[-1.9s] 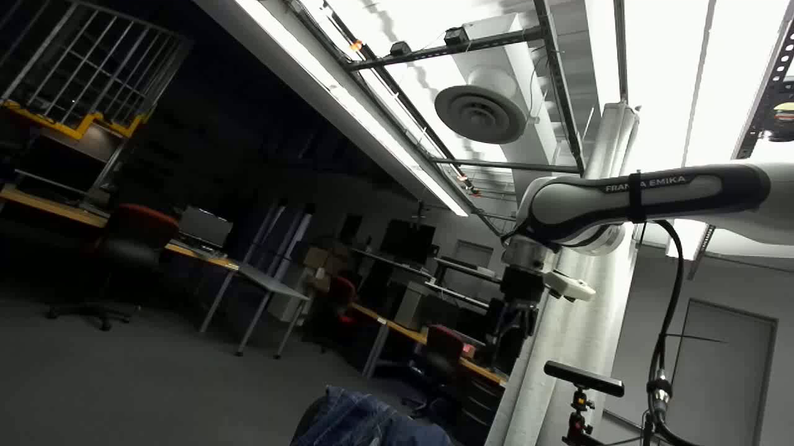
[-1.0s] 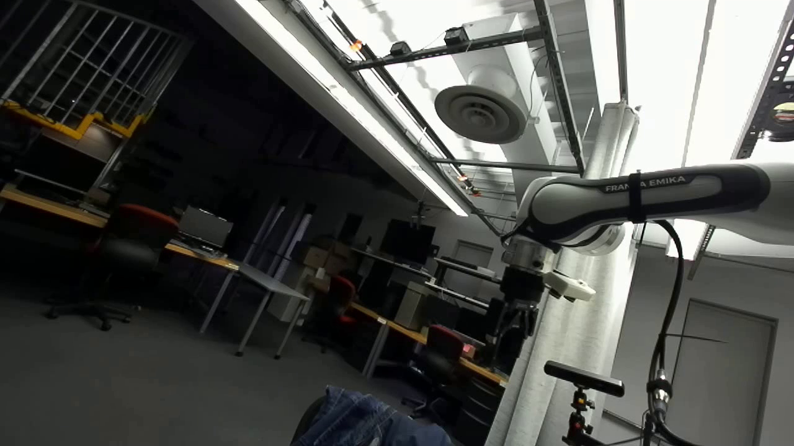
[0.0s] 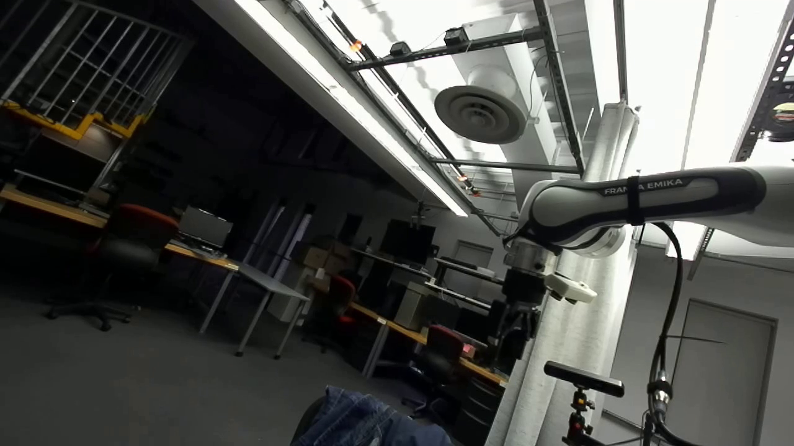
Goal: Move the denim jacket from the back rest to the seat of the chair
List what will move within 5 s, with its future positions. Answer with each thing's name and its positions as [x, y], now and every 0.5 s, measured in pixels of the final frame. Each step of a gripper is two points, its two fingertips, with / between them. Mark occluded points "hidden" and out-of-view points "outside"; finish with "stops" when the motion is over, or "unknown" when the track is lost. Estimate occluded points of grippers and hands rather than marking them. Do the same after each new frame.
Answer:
black two-finger gripper: [489, 363]/[516, 369] [473, 374]/[506, 381] [438, 384]/[479, 396] [421, 394]/[466, 408] [408, 416]/[458, 430] [390, 440]/[444, 445] outside outside outside outside outside

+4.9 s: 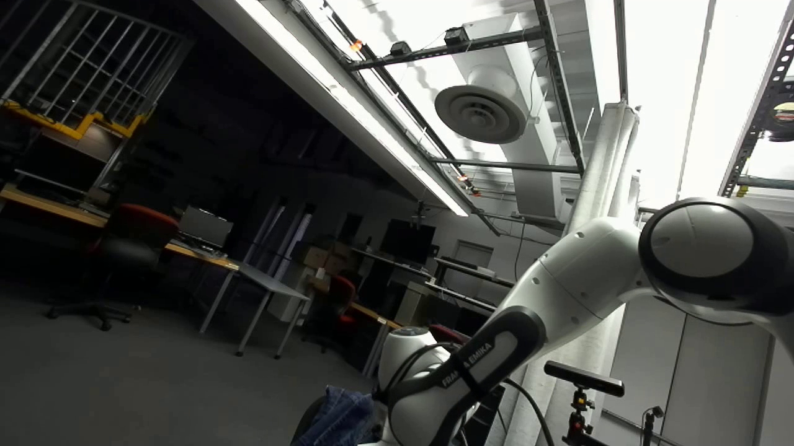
blue denim jacket: [372, 426] [372, 426] [372, 425] [372, 424] [368, 421] [351, 416] [344, 417] [370, 426] [378, 429] stops
black two-finger gripper: outside outside [372, 437]/[380, 441] [366, 421]/[373, 425] [340, 396]/[348, 401] [282, 389]/[289, 394] [241, 409]/[250, 413] [221, 436]/[237, 438] [260, 434]/[283, 439] [328, 419]/[357, 430] [378, 408]/[412, 422]

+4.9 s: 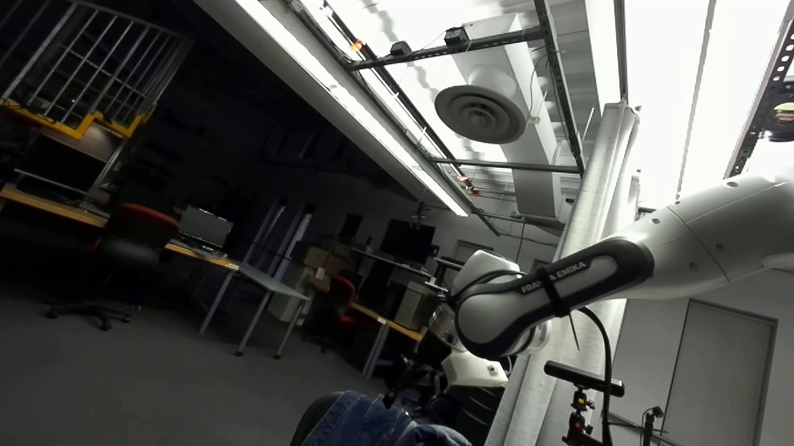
black two-finger gripper: [378, 408]/[412, 422] outside outside outside [405, 437]/[419, 440] [386, 421]/[394, 424] [352, 412]/[359, 416] [317, 418]/[324, 422] outside outside outside

